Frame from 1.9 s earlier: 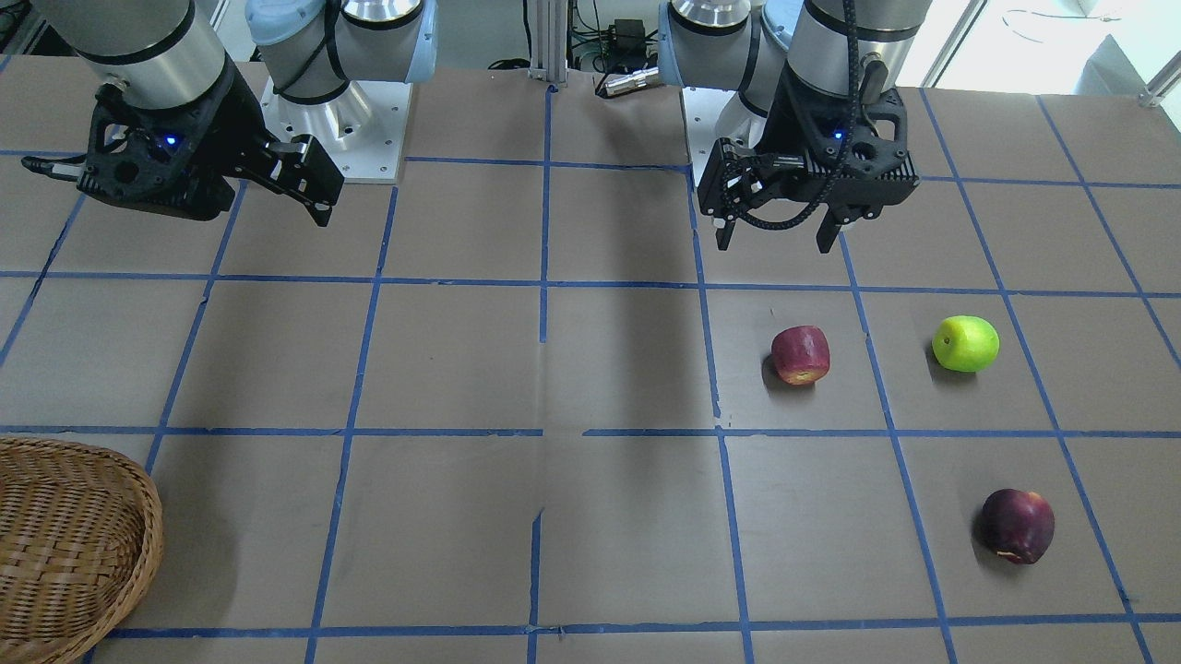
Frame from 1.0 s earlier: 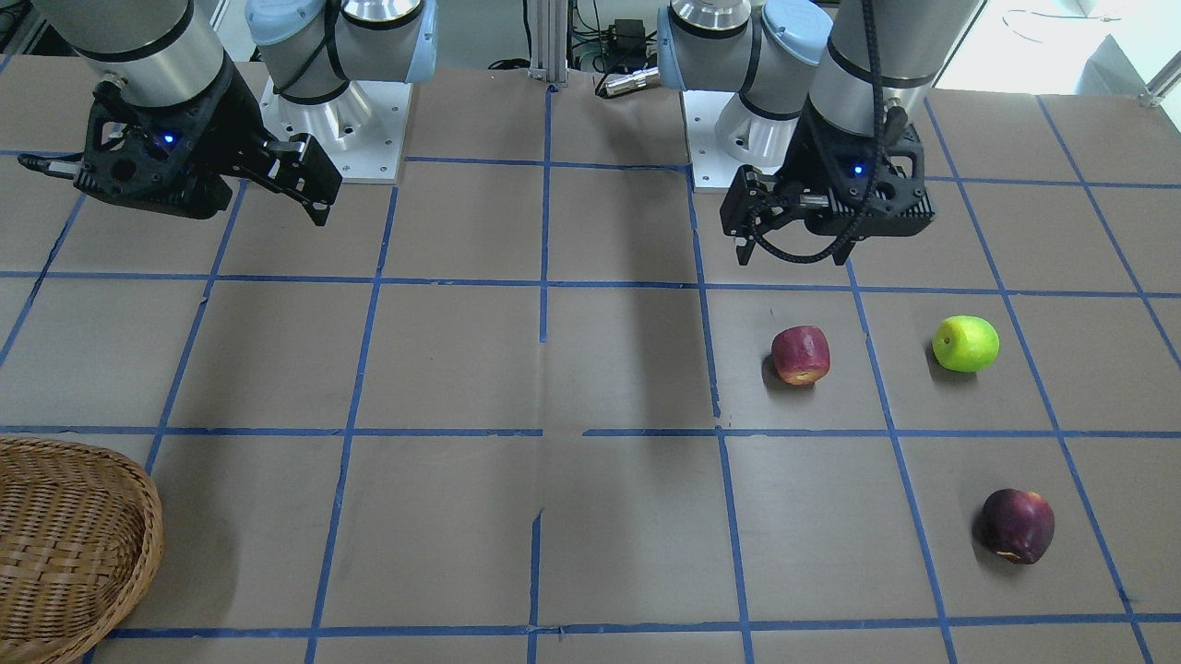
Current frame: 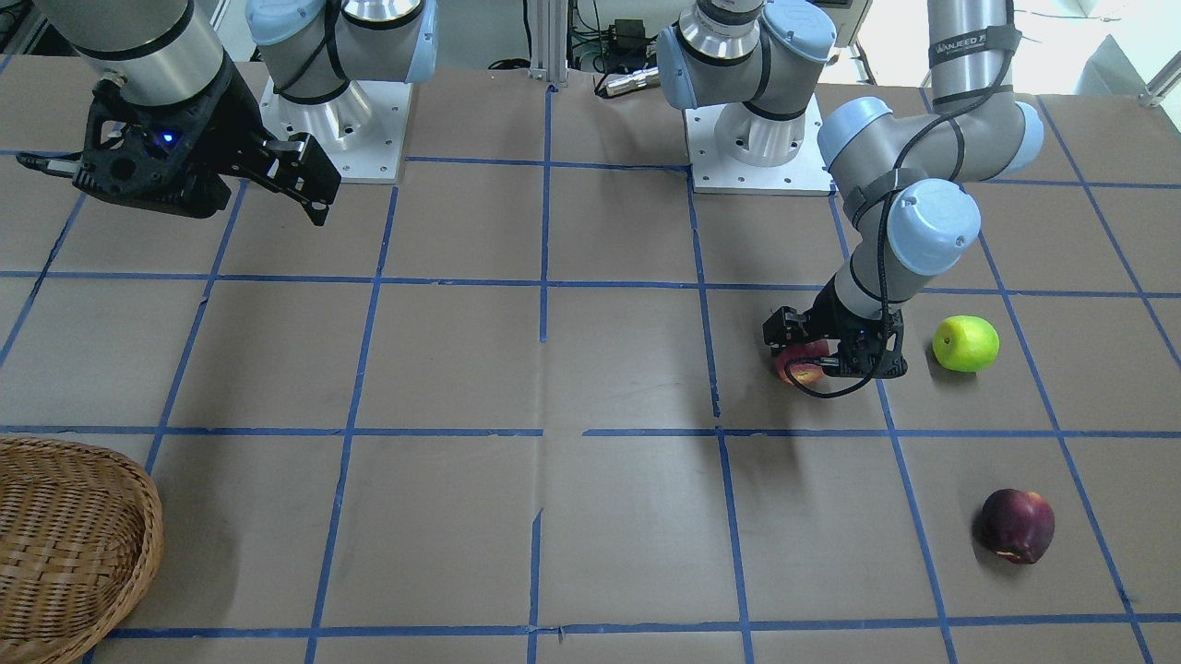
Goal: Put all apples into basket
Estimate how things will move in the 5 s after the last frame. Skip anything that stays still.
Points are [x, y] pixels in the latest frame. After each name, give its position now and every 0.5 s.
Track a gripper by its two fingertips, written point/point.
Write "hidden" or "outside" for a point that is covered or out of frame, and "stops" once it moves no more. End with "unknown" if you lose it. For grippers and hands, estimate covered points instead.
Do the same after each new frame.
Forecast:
red apple: [801, 354] [790, 364] [735, 390] [680, 416] [629, 423] [579, 421] [529, 419] stops
robot's left gripper: [835, 352]/[774, 350] [821, 357]/[764, 355] [814, 374]/[767, 374] [736, 404]/[685, 411] [589, 403]/[539, 415] [565, 402]/[511, 418] [627, 398]/[563, 416] [825, 360]/[755, 356] [984, 330]/[919, 315] [1019, 323]/[959, 308] [999, 336]/[942, 323]
robot's right gripper: [322, 218]/[234, 204] [322, 219]/[234, 205] [321, 220]/[232, 206] [320, 221]/[231, 207] [321, 222]/[232, 208] [317, 220]/[226, 210] [322, 224]/[233, 214] [348, 267]/[261, 261] [456, 303]/[376, 311] [536, 344]/[465, 361] [559, 387]/[493, 404]

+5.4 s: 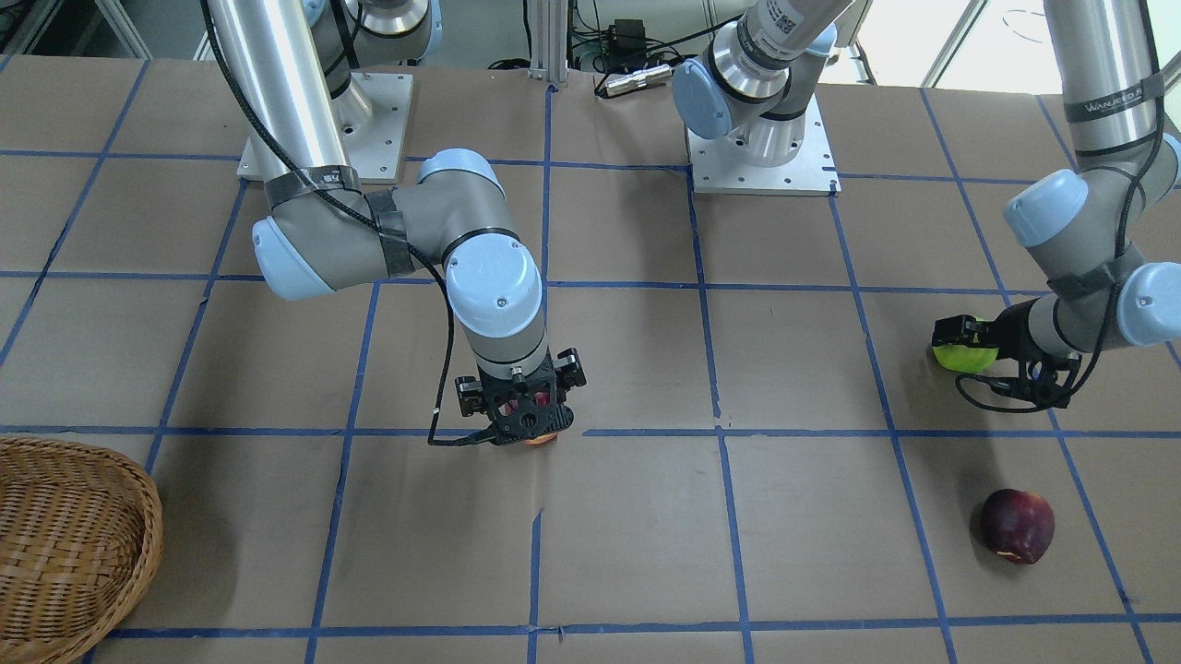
red apple: [533, 411] [533, 411] [497, 418] [438, 429] [354, 441] [79, 461] hidden hidden hidden hidden hidden
green apple: [965, 343] [964, 343] [900, 346] [796, 350] [691, 358] [568, 393] [555, 405] [542, 417] stops
robot's left gripper: [989, 352]/[934, 340] [982, 351]/[939, 342] [972, 356]/[927, 348] [877, 357]/[827, 355] [713, 356]/[664, 364] [582, 384]/[533, 388] [570, 399]/[518, 402] [660, 405]/[592, 419] [858, 423]/[788, 430] [1021, 480]/[944, 457] [1075, 528]/[1003, 488]
robot's right gripper: [557, 392]/[493, 408] [559, 390]/[496, 407] [560, 394]/[498, 410] [550, 403]/[499, 415] [402, 426]/[337, 427] [112, 452]/[40, 448] outside outside outside [221, 446]/[125, 462] [475, 386]/[395, 409]

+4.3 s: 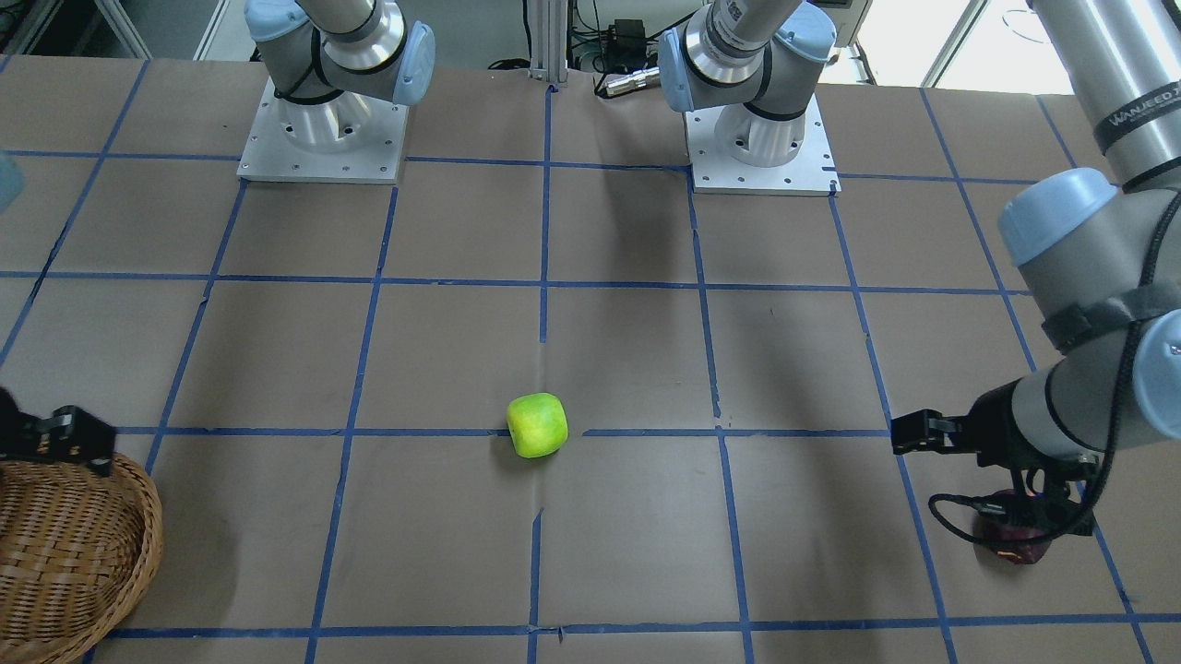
green apple: [535, 422] [535, 422] [535, 422] [535, 422] [537, 432] [503, 440] [375, 442] [262, 456] [157, 479] [53, 501] [10, 503]
dark purple-red apple: [1015, 526] [1015, 526] [1015, 526] [1015, 526] [971, 499] [890, 470] [721, 437] [631, 421] [588, 415] [546, 410] [528, 408]
robot's left gripper: [969, 455]/[893, 445] [1067, 518]/[993, 481] [1060, 534]/[992, 495] [1034, 535]/[974, 499] [1017, 517]/[965, 488] [906, 461]/[856, 446] [754, 413]/[702, 411] [589, 412]/[535, 417] [568, 394]/[502, 401] [637, 344]/[566, 350] [730, 259]/[651, 253]
robot's right gripper: [103, 468]/[2, 480] [392, 412]/[304, 431] [532, 373]/[461, 396] [565, 385]/[499, 406] [568, 403]/[505, 424] [559, 418]/[503, 436] [480, 425]/[423, 438] [179, 449]/[110, 447] [47, 493]/outside [31, 512]/outside [12, 515]/outside

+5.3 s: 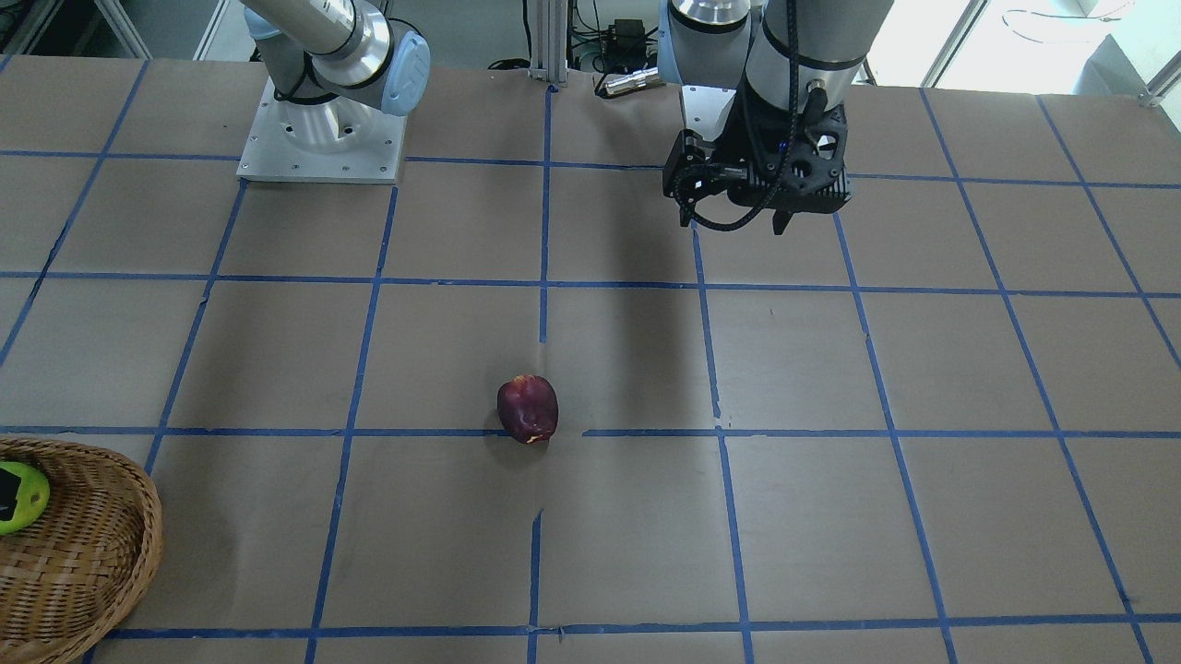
dark purple-red apple: [528, 408] [528, 408] [528, 408] [528, 408] [528, 410] [530, 416] [531, 422] [364, 442] [177, 463] [98, 493] [72, 528]
robot's left gripper: [771, 228]/[687, 221] [799, 205]/[714, 201] [835, 220]/[752, 221] [868, 233]/[787, 239] [873, 241]/[792, 246] [888, 254]/[806, 261] [903, 224]/[816, 230] [910, 228]/[822, 234] [922, 229]/[832, 237] [908, 228]/[816, 234] [859, 217]/[765, 216]
robot's right gripper: [15, 508]/outside [251, 455]/[160, 460] [439, 408]/[361, 419] [516, 400]/[447, 412] [555, 399]/[489, 410] [555, 402]/[493, 411] [557, 413]/[503, 421] [480, 429]/[418, 431] [219, 473]/[144, 469] [92, 522]/[17, 520] [95, 534]/[23, 533]

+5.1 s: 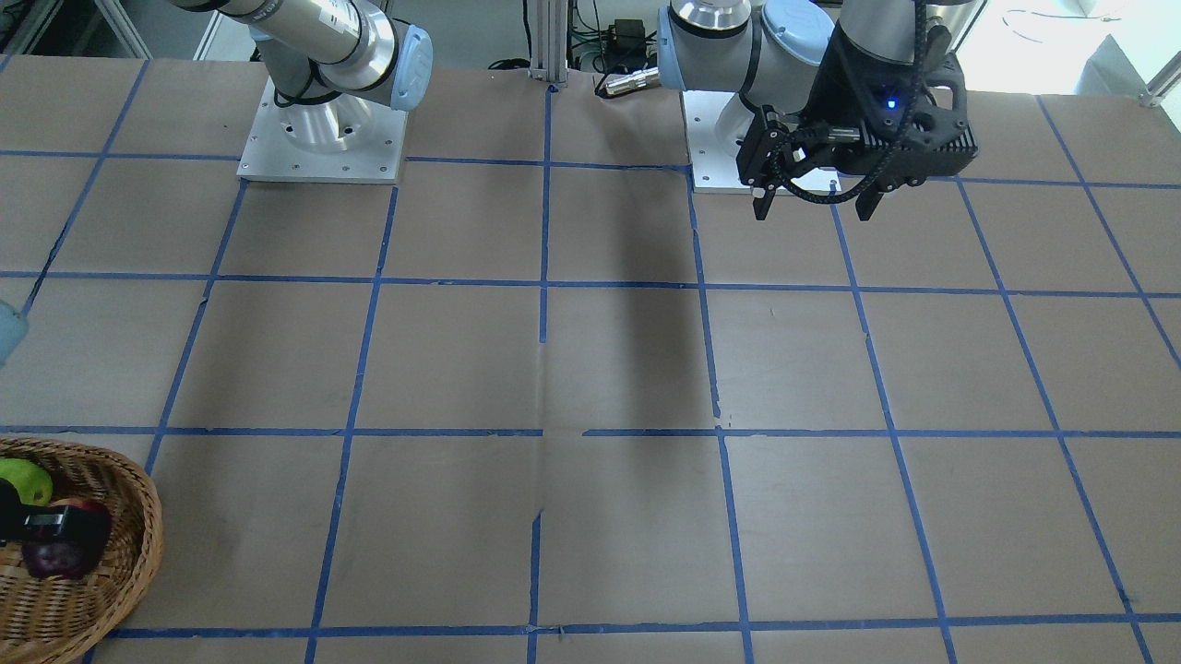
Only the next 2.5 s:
robot's right gripper: [96, 534]/[19, 532] [94, 499]/[6, 498] [178, 352]/[85, 338] [307, 240]/[214, 224] [345, 224]/[259, 211] [327, 217]/[241, 202]

